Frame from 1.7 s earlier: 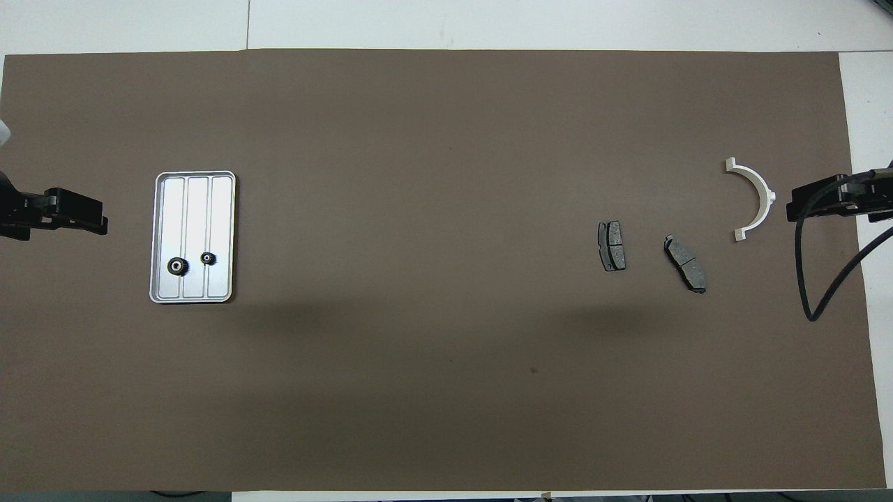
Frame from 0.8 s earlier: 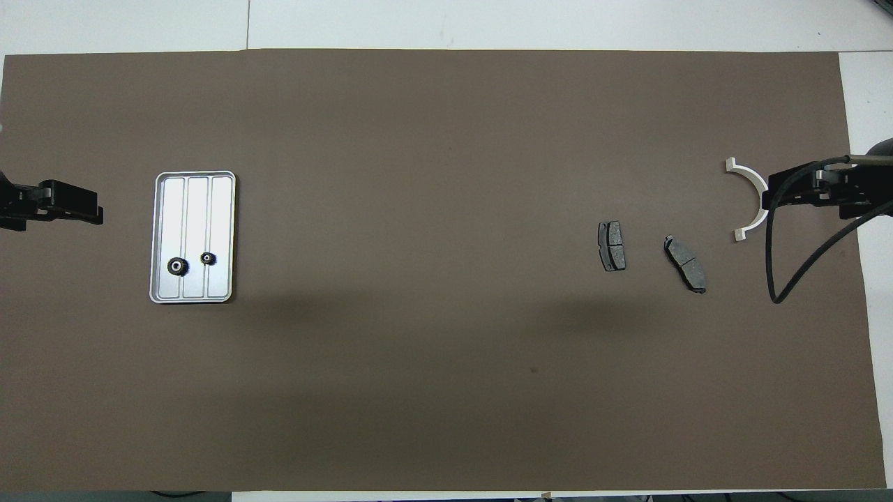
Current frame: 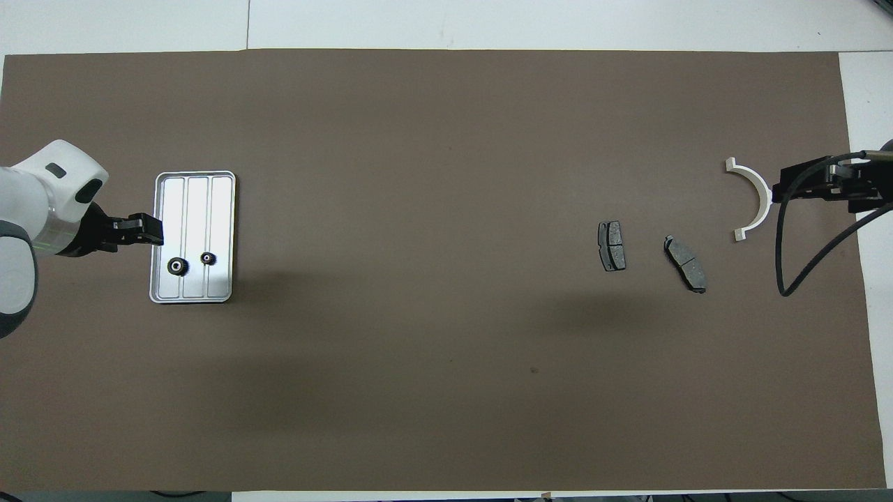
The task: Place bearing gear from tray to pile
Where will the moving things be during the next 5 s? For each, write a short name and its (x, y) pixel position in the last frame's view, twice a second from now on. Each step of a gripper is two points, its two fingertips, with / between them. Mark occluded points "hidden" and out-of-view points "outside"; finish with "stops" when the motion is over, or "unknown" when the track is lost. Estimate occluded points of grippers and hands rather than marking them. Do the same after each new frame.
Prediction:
small black bearing gear: (208, 258) (208, 258) (208, 258) (208, 258) (208, 258) (208, 258) (208, 258) (222, 243) (239, 226) hidden hidden
robot's left gripper: (156, 235)/(109, 243) (185, 241)/(151, 248) (208, 249)/(182, 255) (211, 253)/(185, 259) (216, 250)/(190, 257) (221, 250)/(196, 257) (222, 254)/(199, 260) (217, 254)/(205, 257) (246, 221)/(233, 226) (372, 221)/(360, 227) (453, 239)/(441, 245)
robot's right gripper: (851, 203)/(778, 194) (853, 203)/(780, 195) (845, 204)/(774, 196) (844, 205)/(773, 197) (838, 200)/(768, 193) (837, 201)/(767, 194) (831, 194)/(762, 187) (826, 191)/(757, 185) (829, 190)/(760, 183) (840, 189)/(772, 185) (829, 184)/(762, 181)

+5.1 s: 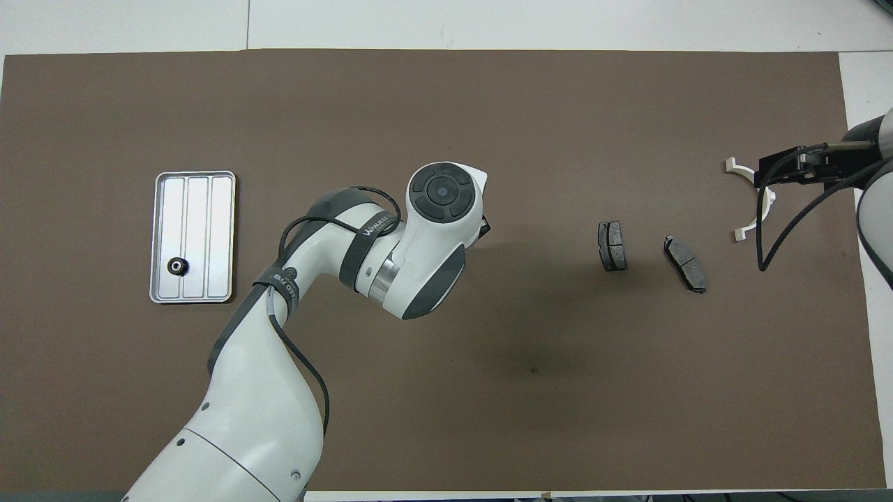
robot's left gripper: (456, 245)/(445, 251) (454, 244)/(444, 250) (454, 245)/(443, 251) (456, 244)/(441, 252) (446, 210)/(405, 237) (362, 199)/(314, 222) (269, 213)/(217, 224) (214, 237)/(163, 241) (201, 253)/(152, 256) (200, 258)/(151, 262) (198, 262)/(163, 264)
robot's right gripper: (825, 183)/(759, 180) (797, 182)/(731, 177) (804, 181)/(738, 177) (813, 178)/(746, 174) (807, 177)/(741, 174) (693, 174)/(629, 166) (544, 186)/(489, 174) (487, 214)/(435, 204) (473, 239)/(422, 232) (487, 235)/(437, 229) (472, 240)/(422, 235)

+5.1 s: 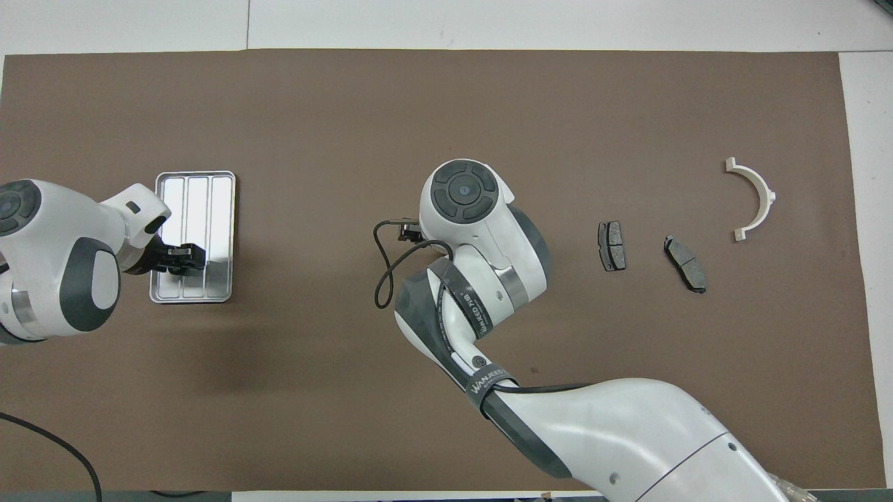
large black bearing gear: (177, 266) (177, 266) (177, 266) (177, 266) (182, 266) (184, 265) (197, 246) (283, 232) hidden hidden hidden
robot's left gripper: (198, 261)/(163, 264) (194, 261)/(159, 264) (194, 258)/(159, 261) (195, 260)/(160, 263) (193, 261)/(166, 263) (189, 261)/(171, 262) (201, 239)/(182, 243) (288, 221)/(270, 230) (429, 230)/(413, 242) (453, 226)/(438, 236) (450, 234)/(435, 245)
robot's right gripper: (469, 243)/(420, 238) (472, 251)/(423, 247) (475, 254)/(428, 250) (476, 252)/(428, 248) (473, 251)/(431, 247) (464, 250)/(440, 247) (458, 247)/(445, 246) (534, 172)/(520, 171) (705, 147)/(691, 149) (715, 188)/(701, 190) (716, 204)/(703, 206)

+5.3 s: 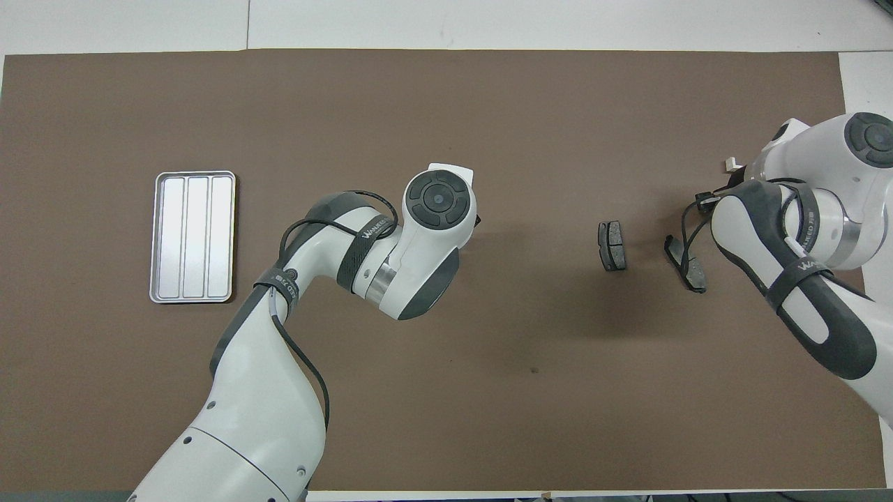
robot's left gripper: (449, 238)/(435, 248) (448, 240)/(433, 250) (452, 237)/(429, 253) (430, 210)/(389, 240) (298, 189)/(243, 217) (183, 202)/(115, 227) (102, 241)/(26, 265) (119, 222)/(49, 245) stops
robot's right gripper: (714, 204)/(701, 207) (723, 203)/(699, 207) (736, 176)/(690, 185) (725, 150)/(672, 157) (651, 171)/(593, 174) (579, 196)/(522, 196) (503, 215)/(449, 210) (471, 210)/(420, 203) (466, 213)/(417, 206) (468, 232)/(420, 227) (457, 243)/(413, 239)

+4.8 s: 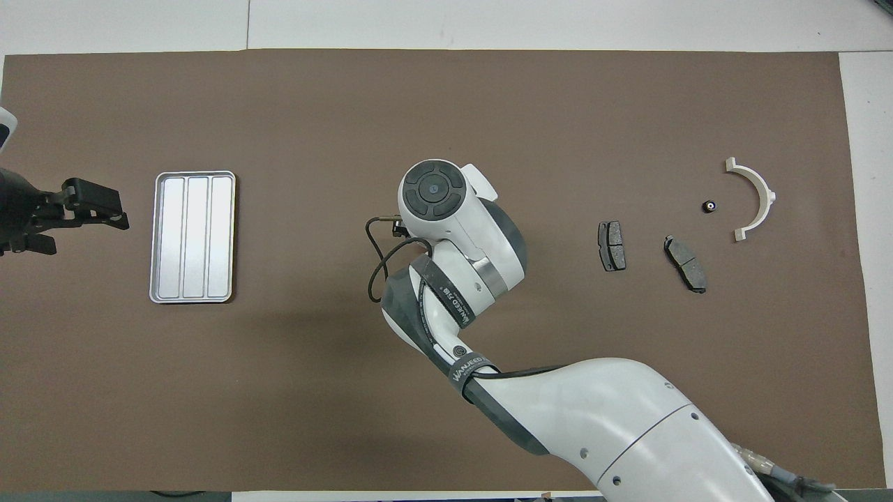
robot's right gripper: (463, 239)/(416, 234) (455, 243)/(415, 240) (463, 241)/(424, 238) (461, 245)/(422, 241) (453, 245)/(430, 243) (460, 235)/(442, 233) (556, 167)/(537, 167) (671, 160)/(652, 163) (675, 184)/(657, 187) (670, 205)/(653, 208) (686, 199)/(652, 205)

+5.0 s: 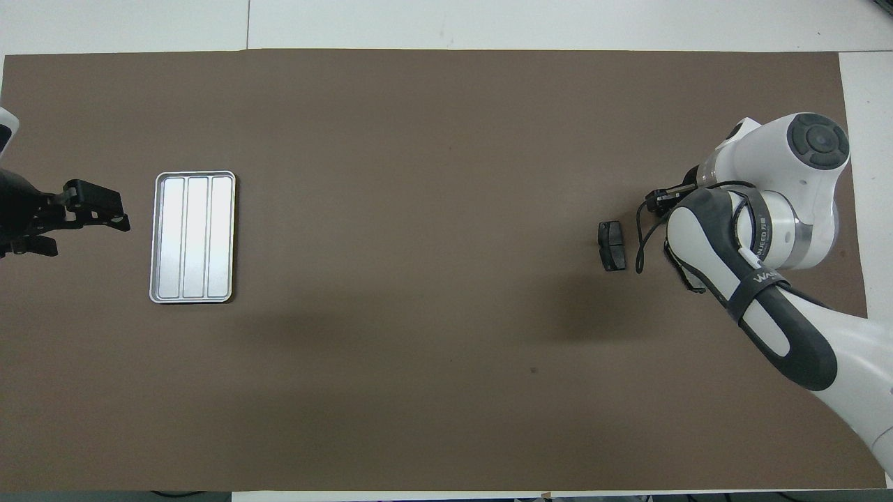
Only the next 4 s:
robot's right gripper: (683, 200)/(653, 205) (733, 170)/(679, 180) (813, 164)/(745, 176) (864, 176)/(786, 189) (858, 207)/(782, 215) (858, 210)/(782, 218) (864, 211)/(788, 217) stops

